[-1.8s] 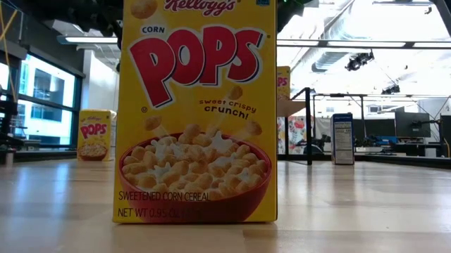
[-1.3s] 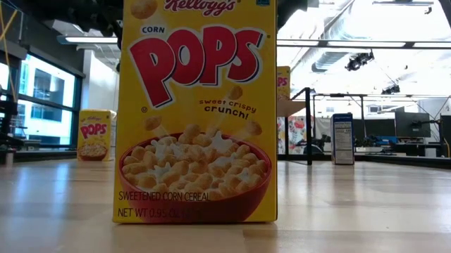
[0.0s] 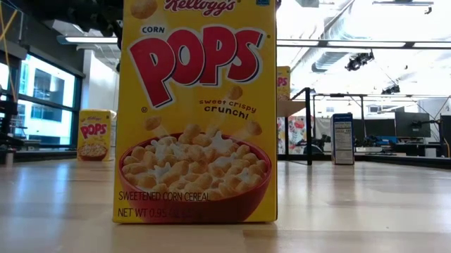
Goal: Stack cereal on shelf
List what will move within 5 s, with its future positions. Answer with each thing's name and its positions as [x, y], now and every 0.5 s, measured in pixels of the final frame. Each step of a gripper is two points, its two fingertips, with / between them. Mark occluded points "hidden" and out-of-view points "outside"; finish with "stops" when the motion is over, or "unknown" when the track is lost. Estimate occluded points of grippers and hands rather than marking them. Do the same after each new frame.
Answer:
yellow Corn Pops cereal box: [197, 102] [197, 102] [197, 102] [197, 102] [197, 102] [198, 102] [195, 85] [203, 64] [228, 49] [249, 44] [265, 51]
robot's right gripper: [253, 10]/[247, 29] outside/[231, 12] outside/[212, 1] outside outside/[198, 10] [208, 6]/[207, 48] [211, 34]/[208, 59] [218, 16]/[212, 31] [231, 20]/[226, 28] [251, 24]/[248, 29] [267, 38]/[265, 43]

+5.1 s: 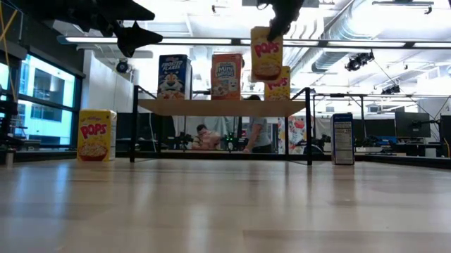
yellow Corn Pops cereal box: [267, 54] [277, 71] [280, 77] [281, 80] stops
robot's right gripper: [269, 41]/[268, 46] [278, 60]/[277, 65] [282, 67]/[281, 70] [281, 67]/[280, 70] [281, 67]/[279, 71] [280, 63]/[279, 66] [278, 43]/[278, 47] [279, 13]/[279, 23] [292, 30]/[292, 39] [303, 43]/[303, 52] [307, 56]/[304, 66]

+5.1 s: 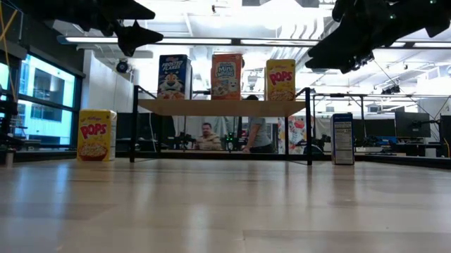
robot's left gripper: [164, 24]/[156, 3] [167, 10]/outside outside [170, 0]/outside [166, 7]/outside [147, 27]/[143, 9] [120, 38]/[118, 32] [112, 71]/[110, 75] [107, 86]/[105, 89] [103, 98]/[101, 100] [101, 104]/[99, 106]
robot's right gripper: [307, 55]/[305, 65] [303, 44]/[300, 53] [303, 43]/[300, 52] [303, 40]/[299, 49] [301, 41]/[299, 49] [302, 41]/[299, 52] [305, 40]/[299, 53] [305, 37]/[299, 52] [306, 42]/[300, 56] stops

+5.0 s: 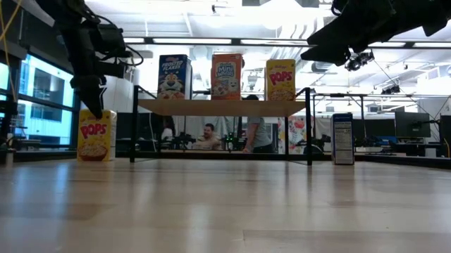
yellow Corn Pops cereal box: [97, 135] [97, 135] [96, 135] [95, 134] [93, 132] [92, 129] [88, 122] [96, 117] [127, 98] [171, 90] [192, 82]
robot's left gripper: [101, 104]/[99, 106] [101, 104]/[99, 106] [93, 105]/[90, 108] [93, 105]/[90, 108] [92, 105]/[91, 107] [86, 101]/[86, 103] [81, 92]/[81, 92] [88, 87]/[87, 83] [114, 74]/[113, 66] [156, 67]/[153, 59] [176, 59]/[174, 51]
robot's right gripper: [307, 42]/[301, 56] [306, 42]/[301, 56] [307, 42]/[301, 57] [307, 42]/[301, 57] [307, 42]/[301, 57] [307, 42]/[301, 57] [306, 42]/[301, 57] [306, 42]/[301, 57] [306, 40]/[300, 56] outside/[293, 19] outside/[276, 14]

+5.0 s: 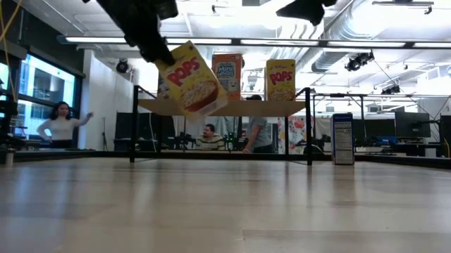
yellow Corn Pops cereal box: [192, 82] [203, 93] [220, 83] [230, 69] [233, 64] [234, 65] [234, 65] [237, 66] [250, 56] [271, 40] [288, 42]
robot's left gripper: [176, 59]/[174, 51] [191, 69]/[188, 66] [205, 58]/[204, 55] [214, 47]/[215, 44] [218, 42]/[217, 37] [218, 41]/[218, 36] [221, 38]/[222, 32] [221, 31]/[221, 21] [212, 9]/outside [209, 3]/outside [209, 3]/outside
robot's right gripper: outside/[276, 14] [251, 25]/[252, 38] [232, 43]/[234, 54] [230, 46]/[234, 56] [230, 46]/[232, 53] [230, 46]/[232, 53] [230, 46]/[232, 52] [231, 46]/[232, 53] [242, 46]/[243, 52] [277, 18]/[276, 23] [299, 27]/[297, 32]

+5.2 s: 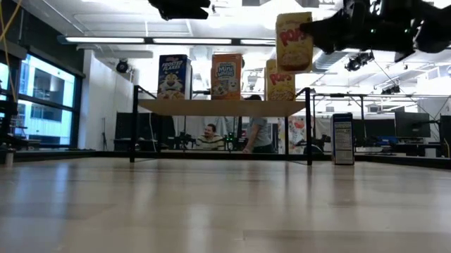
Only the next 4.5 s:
yellow Corn Pops cereal box: [295, 43] [290, 60] [286, 69] [282, 73] [282, 76] stops
robot's left gripper: [209, 4]/outside [203, 24]/[209, 18] [201, 28]/[208, 22] stops
robot's right gripper: [299, 28]/[297, 33] [294, 45]/[292, 50] [290, 57]/[288, 61] [286, 59]/[284, 63] [285, 63]/[285, 66] [286, 63]/[285, 67] [286, 65]/[285, 69] [285, 65]/[285, 70] [288, 62]/[288, 68] [297, 62]/[297, 69]

